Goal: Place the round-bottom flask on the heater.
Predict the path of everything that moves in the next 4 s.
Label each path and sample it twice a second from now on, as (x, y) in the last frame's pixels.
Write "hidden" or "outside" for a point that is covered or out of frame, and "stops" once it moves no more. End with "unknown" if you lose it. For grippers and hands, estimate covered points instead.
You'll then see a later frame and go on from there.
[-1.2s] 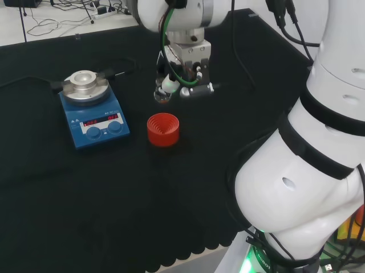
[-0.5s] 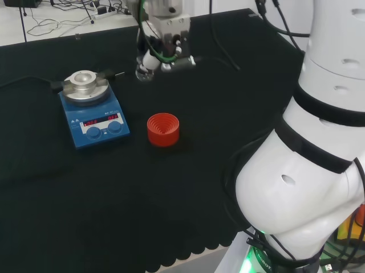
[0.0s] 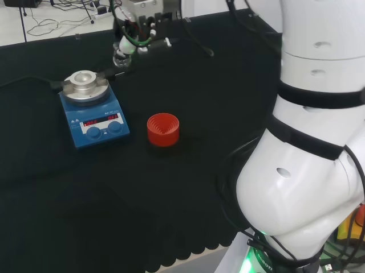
clear glass round-bottom flask: (121, 56) (103, 61) (89, 65) (83, 67) (82, 71) stops
robot's hand: (124, 51) (103, 56) (90, 60) (81, 62) (83, 66) (81, 66) (81, 64) (77, 58) unknown

